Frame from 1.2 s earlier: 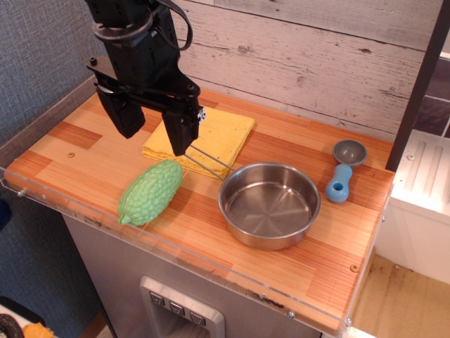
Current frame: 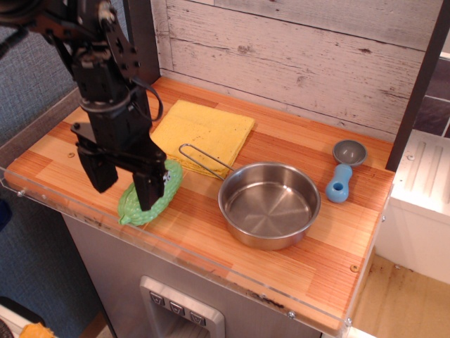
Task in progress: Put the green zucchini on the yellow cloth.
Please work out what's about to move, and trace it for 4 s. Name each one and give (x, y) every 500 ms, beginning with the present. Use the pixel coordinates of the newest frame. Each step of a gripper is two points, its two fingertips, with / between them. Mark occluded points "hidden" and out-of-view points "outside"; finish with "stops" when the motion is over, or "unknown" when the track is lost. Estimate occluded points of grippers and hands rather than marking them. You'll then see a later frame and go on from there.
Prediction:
green bumpy zucchini: (150, 192) (153, 192) (172, 192) (159, 126) (172, 121) (185, 120) (190, 128) stops
black robot gripper: (105, 189)/(148, 207) (131, 191)/(173, 209) (151, 192)/(188, 210) (138, 127)/(181, 142) (150, 122)/(191, 135) (162, 120)/(201, 131) (165, 114)/(209, 125) (158, 111)/(207, 125) (153, 118)/(205, 133)

